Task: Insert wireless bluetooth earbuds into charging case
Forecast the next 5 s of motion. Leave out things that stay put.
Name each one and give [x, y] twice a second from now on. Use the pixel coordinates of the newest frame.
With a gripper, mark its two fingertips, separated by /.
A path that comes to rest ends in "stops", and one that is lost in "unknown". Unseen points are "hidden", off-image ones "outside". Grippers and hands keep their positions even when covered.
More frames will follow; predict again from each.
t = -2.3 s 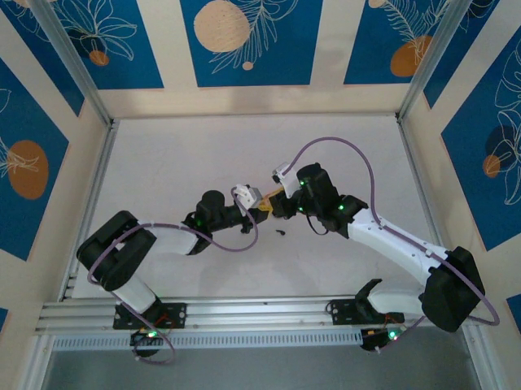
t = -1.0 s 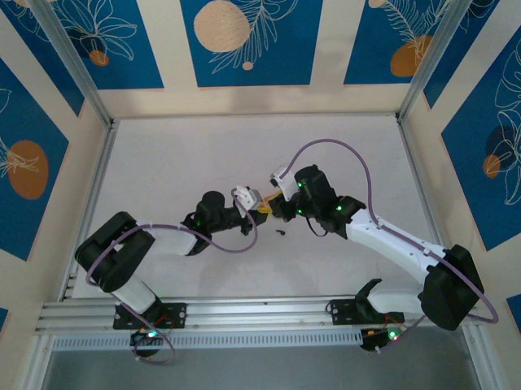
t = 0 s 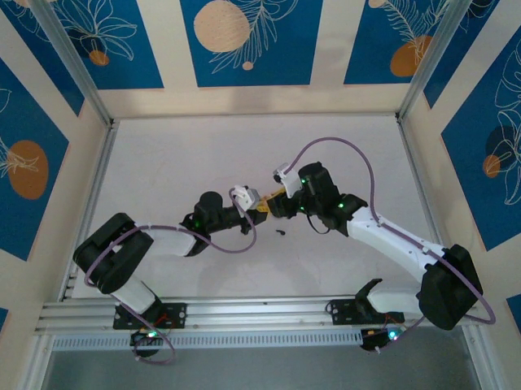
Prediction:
robot's right gripper: [273, 195]/[280, 191] [274, 195]/[284, 189] [275, 193]/[284, 187] [286, 185]/[293, 183] [281, 184]/[287, 185] [278, 186]/[283, 188] [274, 187]/[280, 188] stops

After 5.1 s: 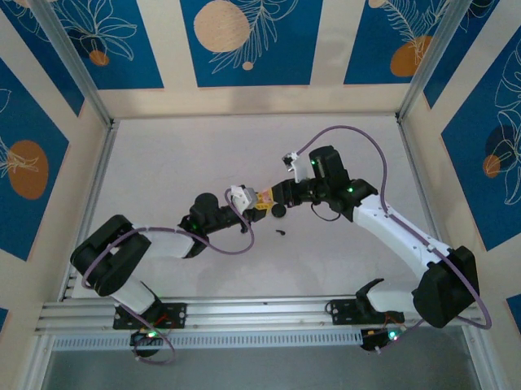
robot's right gripper: [274, 188]/[276, 188] [273, 189]/[276, 188] [274, 191]/[277, 190] [275, 191]/[278, 190] [275, 199]/[277, 198] [272, 200]/[281, 197] [281, 188]/[290, 185] [289, 195]/[292, 195] [283, 196]/[286, 196] [278, 201]/[280, 201] [274, 198]/[277, 197]

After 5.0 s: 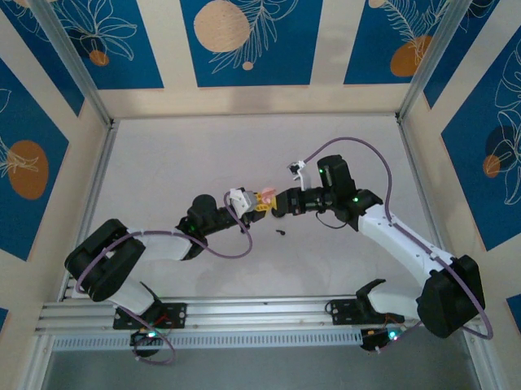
pink round charging case: [269, 195] [269, 196] [272, 200] [274, 200] [274, 200] [274, 199] hidden hidden [304, 194] stops
robot's left gripper: [269, 199]/[270, 203] [268, 200]/[270, 204] [272, 204]/[274, 208] [277, 205]/[278, 208] [276, 203]/[278, 207] [275, 191]/[277, 194] [296, 181]/[299, 181] [306, 186]/[308, 186] [308, 191]/[311, 190] [307, 196]/[311, 195] [299, 199]/[308, 196]
robot's right gripper: [275, 198]/[277, 197] [272, 198]/[275, 198] [286, 188]/[295, 184] [280, 194]/[286, 192] [283, 193]/[286, 189] [302, 182]/[310, 183] [335, 177]/[343, 184] stops

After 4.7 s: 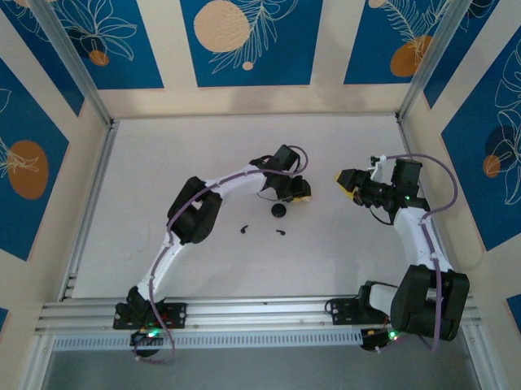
robot's left gripper: [304, 199]/[310, 197] [288, 197]/[300, 196] [274, 193]/[289, 196] [270, 205]/[285, 210] [272, 207]/[286, 212] [273, 210]/[286, 214] [274, 209]/[285, 214] [269, 213]/[275, 222] [273, 218]/[275, 229] [278, 214]/[279, 226] [280, 212]/[282, 224]
robot's right gripper: [339, 176]/[345, 185] [339, 177]/[346, 186] [339, 177]/[346, 186] [338, 177]/[345, 186] [337, 178]/[344, 186] [337, 178]/[344, 187] [336, 179]/[343, 187] [332, 180]/[339, 188] [303, 199]/[309, 206] [287, 215]/[293, 219] [282, 219]/[287, 223]

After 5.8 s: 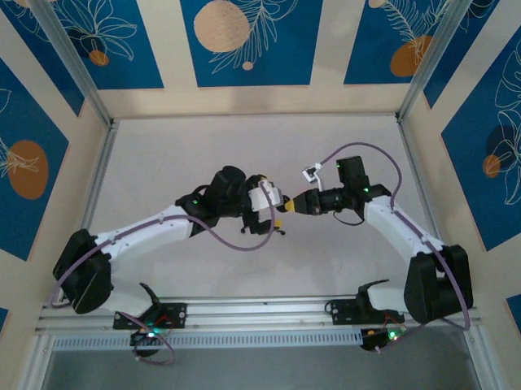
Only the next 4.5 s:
black round charging case: [282, 203] [282, 199] [279, 198] [269, 206] [266, 211] [266, 210] [269, 205] [271, 203] [256, 199] [234, 197]
robot's left gripper: [271, 188]/[280, 219] [252, 180]/[263, 204] [260, 189]/[263, 210] [262, 201]/[261, 220] [263, 209]/[262, 219] [264, 210]/[264, 214] [268, 205]/[268, 209] [267, 206]/[267, 210] [254, 203]/[255, 206] [235, 200]/[237, 203]
robot's right gripper: [289, 205]/[290, 205] [294, 193]/[296, 192] [288, 200]/[288, 197] [279, 207]/[279, 204] [276, 210]/[276, 208] [276, 209]/[277, 196] [275, 205]/[276, 191] [282, 191]/[286, 178] [289, 178]/[296, 167] [282, 204]/[294, 203]

